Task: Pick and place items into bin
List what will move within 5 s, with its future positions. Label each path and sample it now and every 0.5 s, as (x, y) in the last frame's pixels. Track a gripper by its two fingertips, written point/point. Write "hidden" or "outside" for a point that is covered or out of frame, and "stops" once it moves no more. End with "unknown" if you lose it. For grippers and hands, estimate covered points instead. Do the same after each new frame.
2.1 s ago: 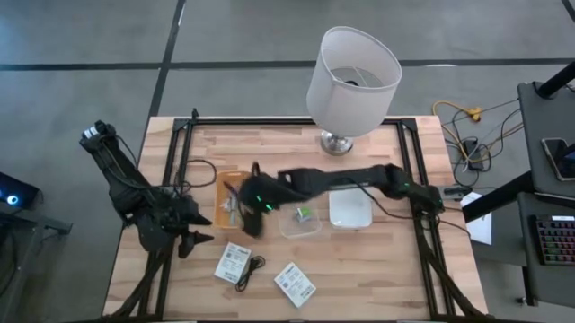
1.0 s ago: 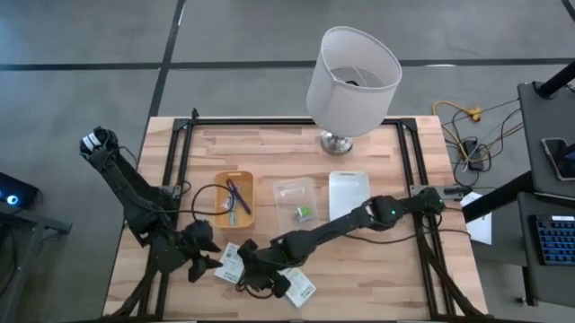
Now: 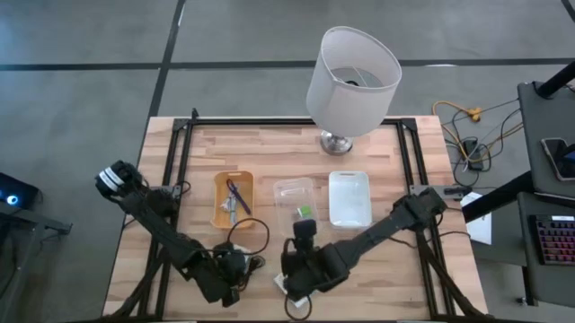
bundled black cable: (250, 272) (250, 272) (250, 272) (250, 272) (252, 273) (255, 274) (256, 275) (257, 276) (257, 276) (258, 277) (262, 278)
robot's left gripper: (247, 278)/(247, 278) (251, 274)/(251, 274) (267, 278)/(267, 278) (248, 271)/(248, 271) (253, 277)/(253, 277) (269, 276)/(269, 276) (252, 277)/(252, 277) (255, 278)/(255, 278) (271, 274)/(271, 274) (251, 277)/(251, 277) (260, 281)/(260, 281)

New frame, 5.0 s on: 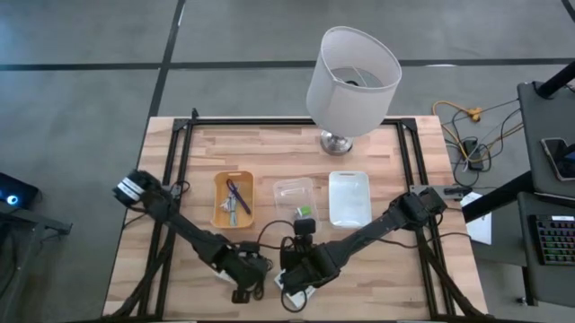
bundled black cable: (262, 278) (272, 273) hidden hidden hidden hidden hidden (231, 244) (220, 252) stops
robot's left gripper: (261, 280)/(261, 280) (274, 265)/(274, 265) (248, 265)/(248, 266) (243, 270)/(245, 275) (244, 265)/(245, 270) (243, 263)/(244, 268) (242, 260)/(244, 265) (227, 249)/(226, 251) (210, 256)/(210, 257) (212, 255)/(214, 265) (216, 251)/(218, 261)
robot's right gripper: (295, 244)/(295, 240) (294, 246)/(294, 242) (275, 278)/(269, 270) (279, 273)/(270, 266) (276, 268)/(269, 263) (278, 268)/(273, 263) (274, 259)/(273, 257) (227, 223)/(228, 222) (246, 213)/(246, 213) (267, 227)/(266, 218) (276, 235)/(275, 222)

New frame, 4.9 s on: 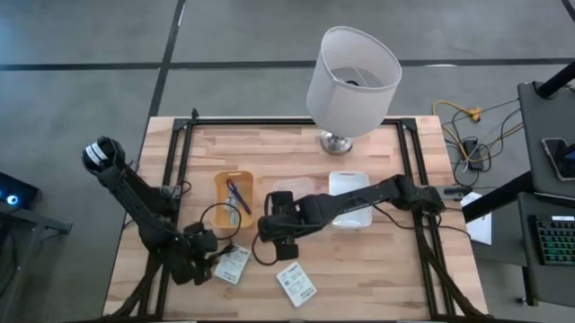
bundled black cable: (220, 253) (220, 253) (221, 253) (227, 254) (219, 207) (223, 201) (230, 209) stops
robot's left gripper: (216, 253)/(218, 264) (219, 250)/(221, 260) (222, 253)/(223, 259) (223, 259)/(224, 261) (220, 200)/(221, 200) (228, 199)/(230, 199) (228, 202)/(232, 202) (248, 236)/(248, 238) (268, 267)/(268, 267) (276, 285)/(276, 285) (281, 284)/(281, 284)
robot's right gripper: (274, 233)/(273, 220) (276, 233)/(276, 220) (277, 232)/(277, 219) (277, 231)/(277, 219) (280, 205)/(286, 194) (282, 205)/(288, 194) (287, 208)/(292, 196) (315, 251)/(317, 244) (314, 271)/(314, 271) (311, 269)/(311, 269) (309, 270)/(309, 270)

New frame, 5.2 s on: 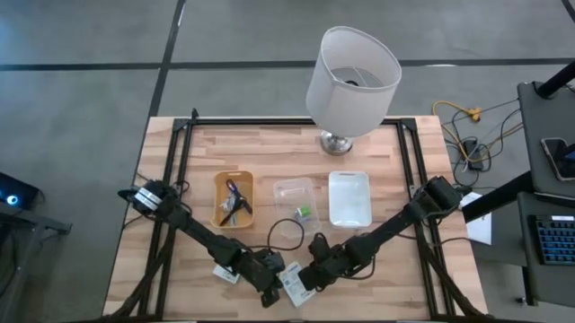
white labeled packet: (296, 284) (295, 283) (299, 283) (302, 285) (304, 287) (303, 289) (305, 289) stops
robot's left gripper: (283, 285)/(283, 285) (279, 283)/(279, 283) (285, 283)/(285, 283) (287, 286)/(287, 286) (283, 285)/(283, 285) (288, 283)/(288, 283) (293, 285)/(293, 285) (292, 289)/(292, 289) (292, 289)/(292, 289) (304, 295)/(304, 295) (297, 297)/(297, 297)
robot's right gripper: (309, 270)/(309, 270) (309, 277)/(309, 276) (315, 276)/(319, 272) (315, 277)/(318, 273) (317, 283)/(321, 278) (313, 278)/(317, 273) (318, 279)/(323, 274) (323, 286)/(327, 281) (320, 288)/(324, 284) (326, 289)/(330, 284) (323, 297)/(327, 293)

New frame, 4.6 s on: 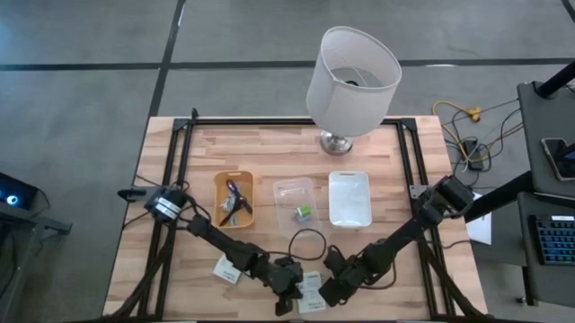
white labeled packet: (310, 292) (306, 293) (302, 291) (299, 288) (293, 288) (288, 289) (288, 289) (291, 290) stops
robot's left gripper: (303, 295)/(303, 295) (296, 298)/(296, 298) (296, 295)/(296, 295) (284, 290)/(284, 290) (289, 287)/(289, 287) (282, 288)/(282, 288) (275, 288)/(275, 288) (277, 290)/(277, 290) (281, 290)/(281, 290) (286, 290)/(286, 290) (278, 291)/(278, 291)
robot's right gripper: (327, 289)/(331, 285) (320, 298)/(324, 294) (311, 300)/(316, 295) (306, 294)/(312, 288) (297, 293)/(302, 287) (300, 288)/(305, 282) (303, 286)/(308, 280) (302, 286)/(307, 279) (302, 286)/(307, 280) (302, 286)/(307, 280) (299, 290)/(304, 283)

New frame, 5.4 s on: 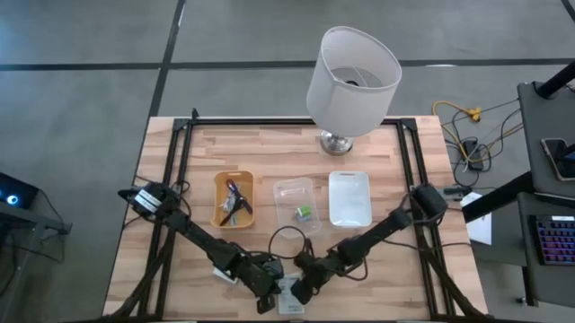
white labeled packet: (290, 293) (291, 292) (321, 251) (351, 211) (354, 202) (350, 200) stops
white labeled packet: (233, 263) (233, 263) (233, 263) (233, 263) (233, 263) (233, 263) (234, 263) (247, 261) (288, 256) stops
robot's left gripper: (280, 290)/(280, 290) (281, 279)/(281, 279) (274, 264)/(275, 269) (275, 265)/(276, 270) (273, 260)/(276, 270) (240, 254)/(243, 265) (211, 254)/(214, 259) (237, 267)/(238, 268) (266, 266)/(266, 267) (278, 264)/(278, 264) (274, 267)/(274, 267)
robot's right gripper: (293, 295)/(298, 289) (292, 291)/(293, 289) (341, 239)/(343, 238) (353, 202)/(354, 201) (350, 196)/(358, 194) (334, 225)/(339, 217) (304, 275)/(305, 264) (301, 278)/(303, 270) (316, 281)/(319, 274) (315, 271)/(315, 271) (306, 269)/(306, 269)

